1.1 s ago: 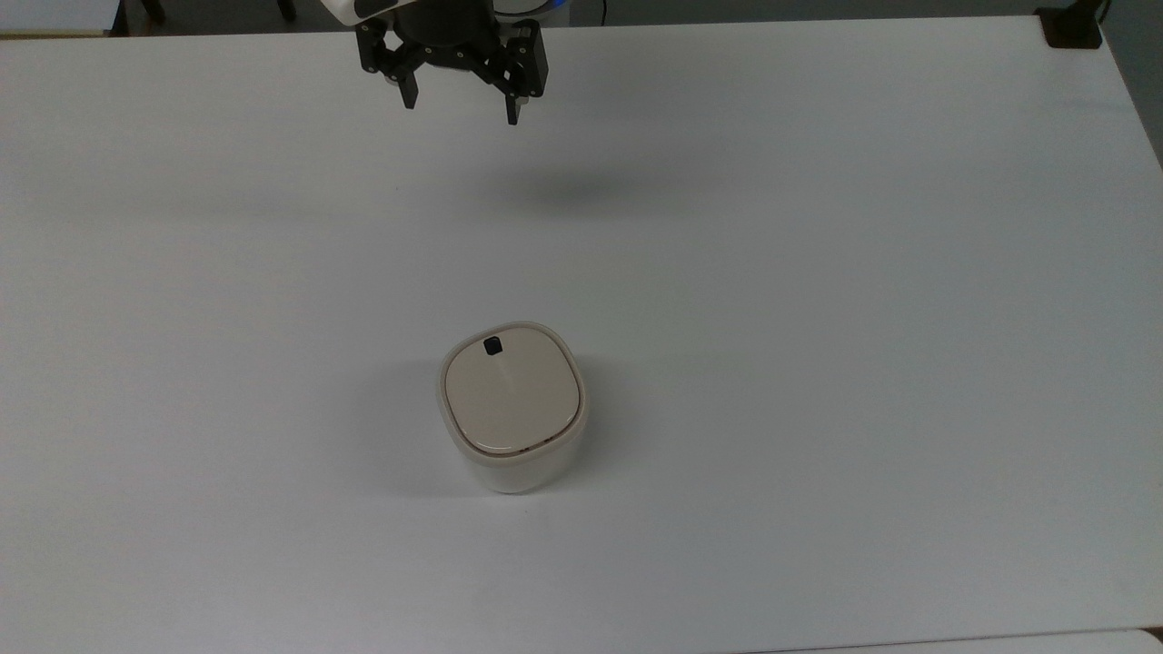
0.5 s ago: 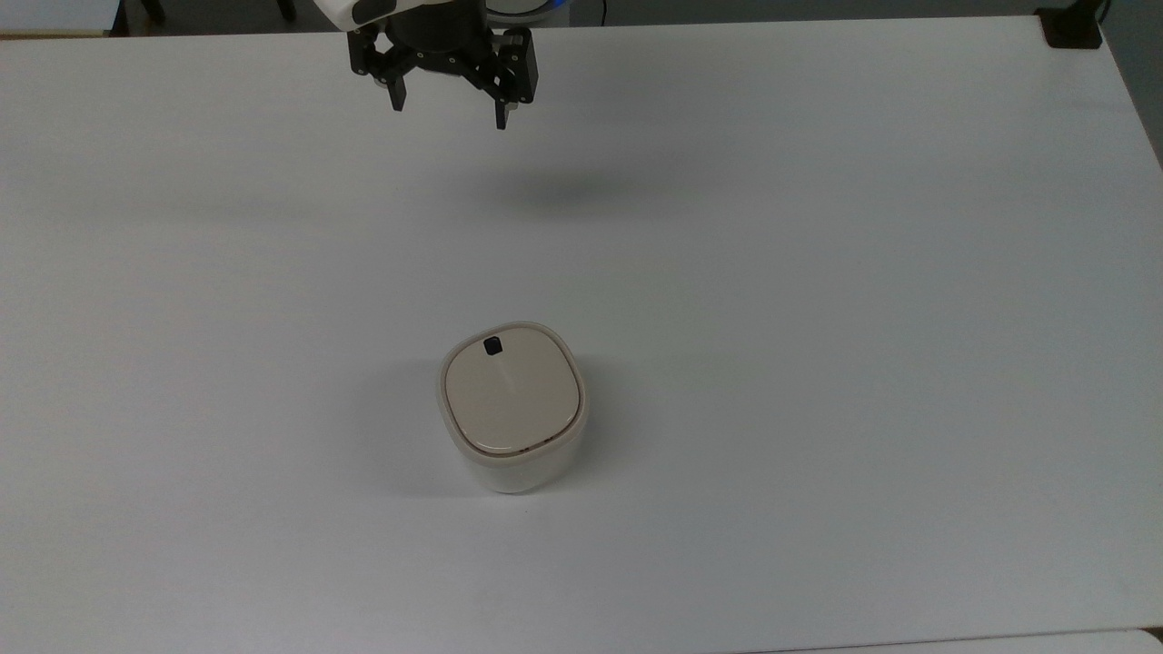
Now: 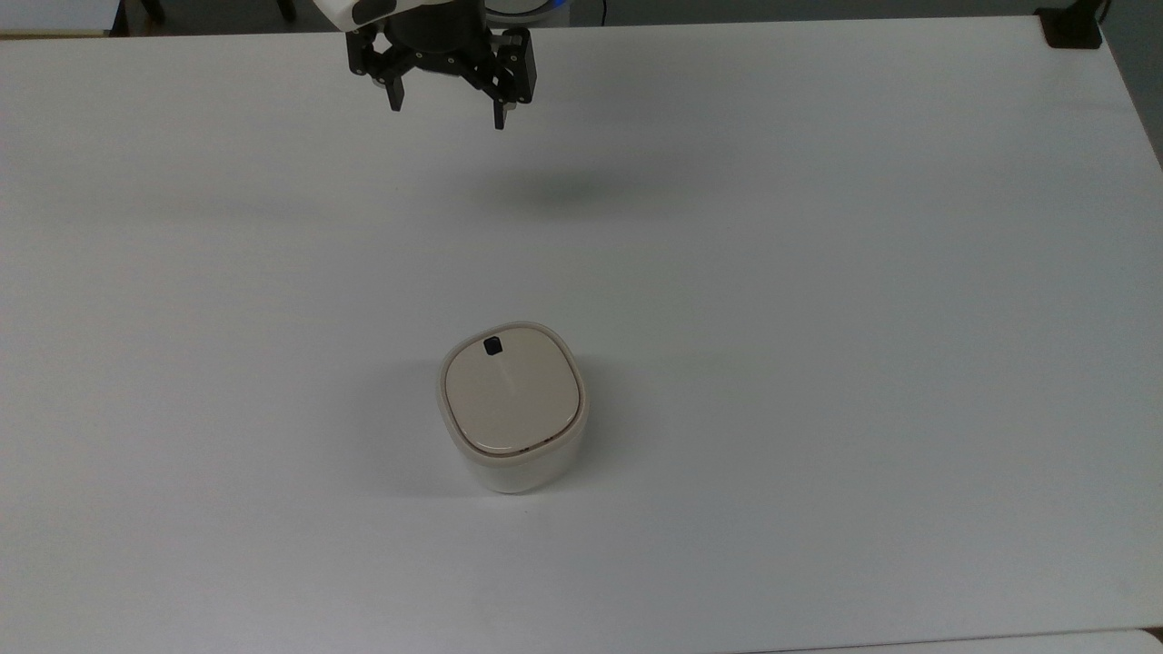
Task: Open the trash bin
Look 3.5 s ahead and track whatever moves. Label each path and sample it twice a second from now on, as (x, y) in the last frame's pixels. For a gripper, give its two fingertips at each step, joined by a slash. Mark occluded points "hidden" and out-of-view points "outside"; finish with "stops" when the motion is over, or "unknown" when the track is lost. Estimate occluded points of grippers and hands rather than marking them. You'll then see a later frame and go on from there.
gripper: (403, 106)/(497, 122) (401, 128)/(494, 136) (457, 225)/(470, 225) (480, 348)/(481, 348) (501, 364)/(502, 364) (478, 256)/(506, 256) (418, 108)/(514, 113) (418, 105)/(513, 116)

